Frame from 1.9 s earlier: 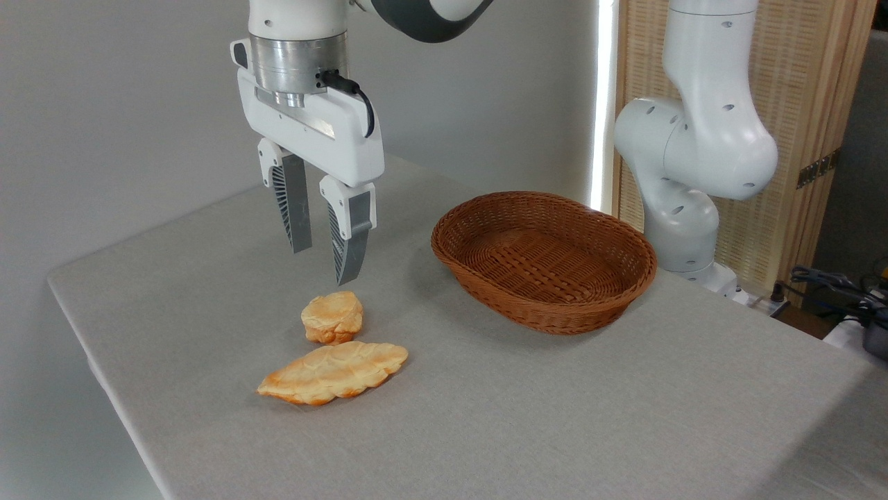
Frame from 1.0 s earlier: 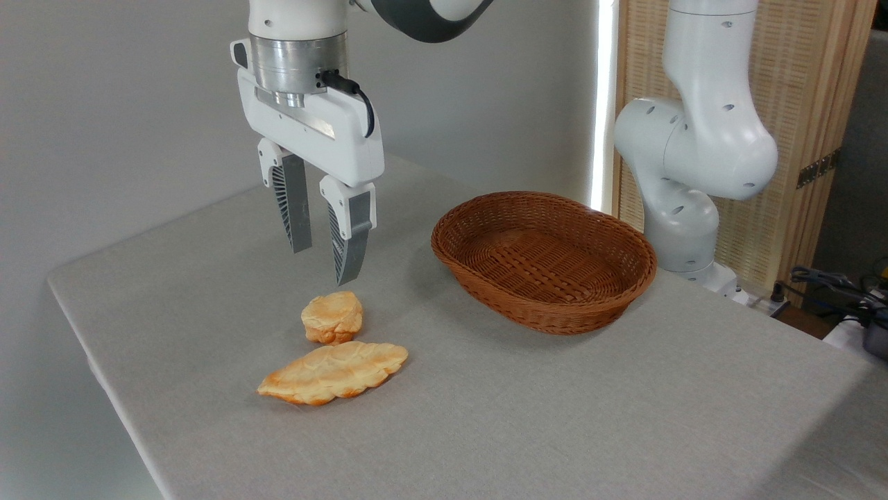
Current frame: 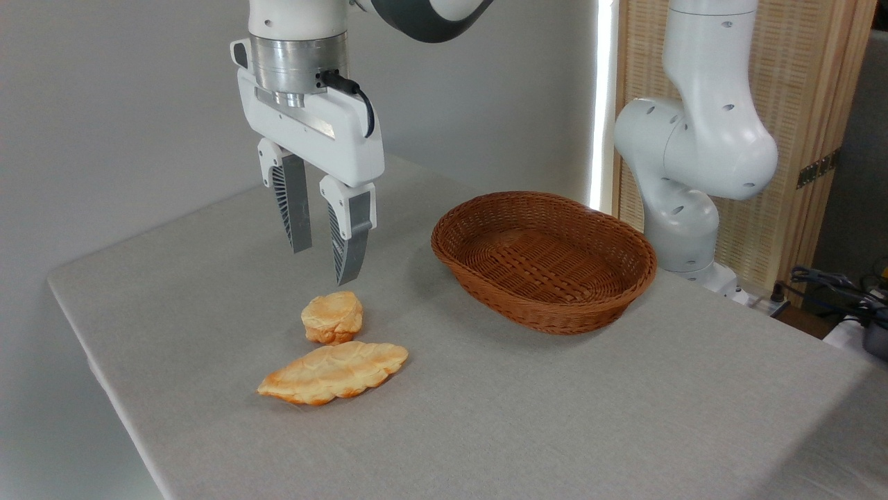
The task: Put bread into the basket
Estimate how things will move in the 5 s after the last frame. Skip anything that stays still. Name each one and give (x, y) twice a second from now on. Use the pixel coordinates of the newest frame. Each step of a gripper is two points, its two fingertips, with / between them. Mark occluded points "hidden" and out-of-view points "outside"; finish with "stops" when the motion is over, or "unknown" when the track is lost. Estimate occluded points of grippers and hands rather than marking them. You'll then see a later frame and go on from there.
small round bread roll: (332, 317) (332, 317) (332, 317) (332, 317) (332, 317) (332, 317) (331, 317) (329, 300) (352, 253) (427, 212) (479, 225)
robot gripper: (302, 250)/(346, 282) (306, 258)/(343, 290) (311, 269)/(343, 301) (327, 289)/(350, 321) (329, 299)/(345, 329) (327, 301)/(339, 333) (327, 306)/(334, 327) (323, 290)/(333, 307) (343, 240)/(361, 256) (413, 199)/(437, 214) (463, 212)/(490, 226)

